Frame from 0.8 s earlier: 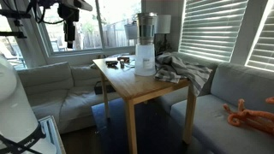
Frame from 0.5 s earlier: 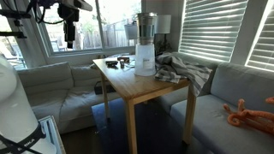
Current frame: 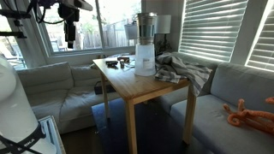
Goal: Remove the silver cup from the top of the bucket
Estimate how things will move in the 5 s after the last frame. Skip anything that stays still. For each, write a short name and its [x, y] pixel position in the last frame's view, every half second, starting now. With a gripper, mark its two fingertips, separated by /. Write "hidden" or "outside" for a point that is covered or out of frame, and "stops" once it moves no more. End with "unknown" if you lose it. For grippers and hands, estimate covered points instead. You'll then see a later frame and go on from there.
silver cup: [146, 28] [146, 28] [146, 28] [146, 28] [146, 28] [146, 28] [146, 28] [146, 26] [137, 21] [127, 19] [128, 21]
gripper: [71, 48]/[69, 42] [86, 27]/[79, 27] outside/[98, 2] outside outside/[124, 1] [141, 12]/[129, 16] [140, 23]/[135, 25] [141, 23]/[140, 23] [133, 17]/[133, 17] [122, 16]/[122, 16] [123, 17]/[123, 18]

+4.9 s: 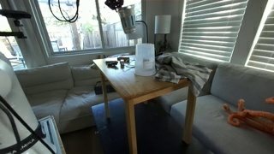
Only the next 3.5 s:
silver cup: [128, 19] [131, 34] [135, 48] [137, 50] [138, 52] stops
gripper: [123, 16]/[122, 17] [127, 31]/[126, 31] [128, 42]/[128, 42] [132, 44]/[131, 44] [133, 47]/[132, 47] [134, 43]/[128, 45] [132, 24]/[120, 28] [120, 7]/[109, 13]

